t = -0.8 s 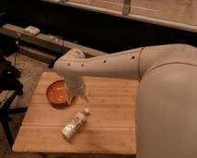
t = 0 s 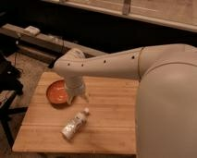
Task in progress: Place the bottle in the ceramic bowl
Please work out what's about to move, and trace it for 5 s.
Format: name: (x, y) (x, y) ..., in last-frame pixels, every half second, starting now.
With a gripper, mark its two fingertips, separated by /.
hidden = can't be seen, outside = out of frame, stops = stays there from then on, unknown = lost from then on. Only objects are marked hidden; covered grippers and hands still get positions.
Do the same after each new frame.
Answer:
small plastic bottle with white cap: (75, 125) (75, 125) (75, 125) (75, 125) (75, 125) (75, 125) (75, 126) (76, 127) (77, 128) (77, 127) (78, 113)
robot's right gripper: (70, 104)/(89, 102) (70, 104)/(89, 102) (70, 104)/(89, 102) (70, 104)/(89, 102) (70, 107)/(89, 105) (72, 114)/(89, 114) (75, 117)/(92, 120) (74, 118)/(90, 122) (74, 120)/(90, 123) (81, 121)/(86, 122) (85, 108)/(87, 109)

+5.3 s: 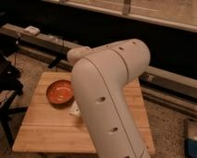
small plastic bottle with white cap: (79, 101) (77, 89) (67, 88) (64, 85) (62, 84) (61, 84) (62, 85) (62, 85) (62, 85) (62, 85) (62, 88)
robot's right gripper: (84, 98)/(86, 98) (79, 87)/(80, 87) (70, 85)/(71, 85) (65, 83)/(66, 83) (61, 81)/(69, 83) (59, 81)/(69, 83) (59, 81)/(69, 83) (59, 81)/(69, 83) (60, 81)/(69, 83) (56, 80)/(72, 83) (55, 80)/(73, 83)

